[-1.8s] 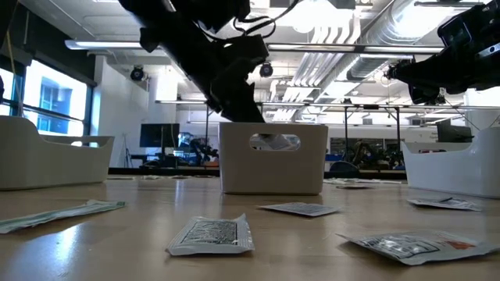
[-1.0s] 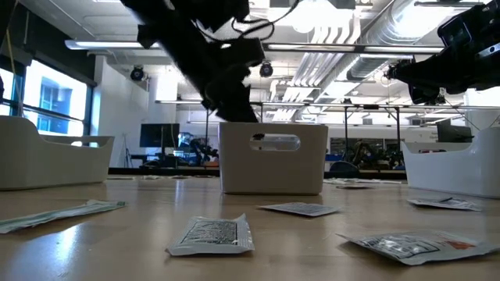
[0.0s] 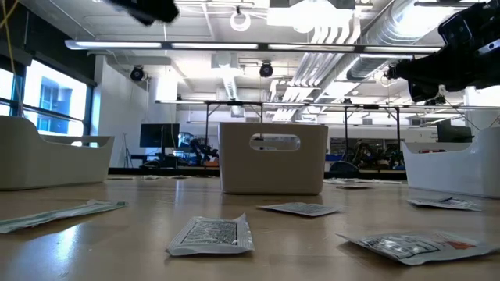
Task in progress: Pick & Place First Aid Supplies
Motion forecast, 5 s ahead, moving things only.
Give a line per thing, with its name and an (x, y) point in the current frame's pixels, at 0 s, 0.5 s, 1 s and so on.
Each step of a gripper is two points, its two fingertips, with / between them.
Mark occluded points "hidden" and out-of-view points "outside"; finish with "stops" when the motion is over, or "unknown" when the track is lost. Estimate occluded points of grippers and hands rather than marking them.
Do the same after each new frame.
long green and white wrapper: (56, 215) (56, 215) (56, 215) (56, 215) (64, 217) (71, 211) (70, 146) (67, 89) (56, 104) (52, 126) hidden
robot's left gripper: (170, 14)/outside (153, 121)/(131, 116) (42, 152)/outside (38, 193)/outside (17, 250)/outside outside (56, 91)/(56, 91) (72, 49)/(72, 49) (57, 109)/(57, 109) (68, 116)/(68, 116) (59, 136)/(59, 136)

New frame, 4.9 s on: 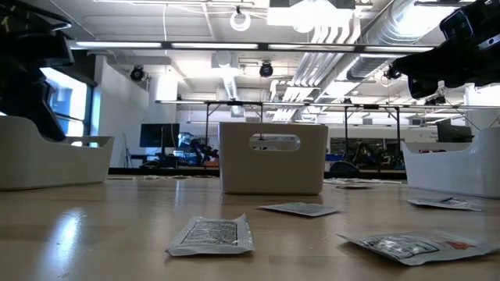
robot's left gripper: (62, 135)/(62, 135) (55, 139)/(51, 139) (90, 74)/(85, 69) (91, 67)/(85, 60) (68, 73)/(57, 64) (57, 74)/(45, 65) stops
robot's right gripper: (394, 64)/(393, 65) (394, 57)/(393, 58) (402, 24)/(401, 25) (395, 13)/(393, 14) outside (320, 36)/(313, 42) (328, 77)/(316, 85) (328, 63)/(310, 73) (356, 81)/(331, 90) (324, 173)/(305, 169) (307, 212)/(294, 202)

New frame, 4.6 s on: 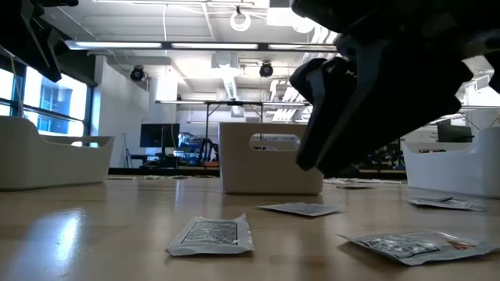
flat white printed sachet: (302, 208) (302, 208) (302, 208) (317, 210) (332, 212) (347, 214) (394, 222) (392, 221) (390, 220) (386, 217) (377, 168)
robot's right gripper: (321, 171)/(302, 166) (303, 216)/(291, 205) (309, 226)/(302, 218) (314, 226)/(313, 225) (352, 187)/(347, 186) (350, 218)/(343, 215) (352, 192)/(343, 189) (356, 224)/(342, 217) (366, 240)/(354, 230) (363, 250)/(355, 243) (354, 217)/(354, 217)

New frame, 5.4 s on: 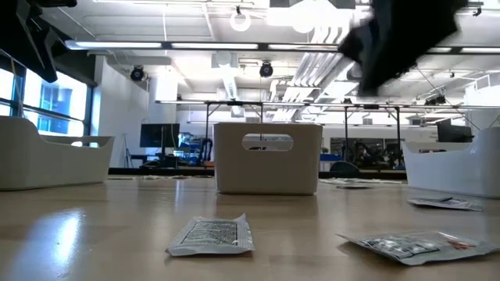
flat white printed sachet: (373, 92) (387, 50) (432, 88) (469, 125) hidden hidden hidden hidden hidden hidden hidden
white sachet with dark print: (445, 204) (445, 204) (445, 204) (445, 204) (445, 204) (443, 203) (436, 203) (430, 202) (420, 201) (410, 200) (408, 185)
robot's right gripper: (358, 94)/(358, 94) (365, 49)/(365, 49) (417, 81)/(417, 81) (464, 145)/(464, 145) (468, 155)/(468, 154) (442, 137)/(441, 136) (404, 112)/(399, 116) (423, 202)/(416, 199) (401, 195)/(396, 194) (387, 191)/(382, 190) (391, 211)/(387, 209)

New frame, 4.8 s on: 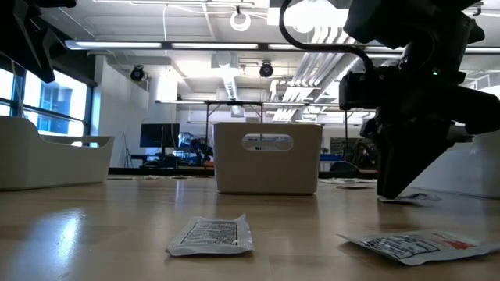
white sachet with dark print: (409, 199) (407, 165) (406, 131) (444, 115) hidden hidden hidden hidden hidden hidden hidden
robot's right gripper: (389, 207)/(384, 205) (389, 210)/(388, 210) (386, 123)/(386, 123) (433, 108)/(433, 108) (471, 155)/(471, 155) (449, 127)/(449, 126) (389, 90)/(386, 95) (493, 127)/(481, 132) outside outside outside

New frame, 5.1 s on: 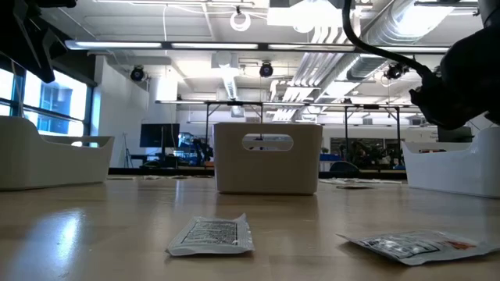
puffy white packet: hidden hidden hidden (468, 117) (461, 131) hidden hidden hidden hidden hidden hidden
robot's right gripper: outside outside outside (490, 108)/(490, 108) (459, 110)/(459, 110) (478, 147)/(479, 147) (454, 132)/(463, 129) (359, 89)/(365, 97) (416, 111)/(397, 126) outside/(498, 213) outside

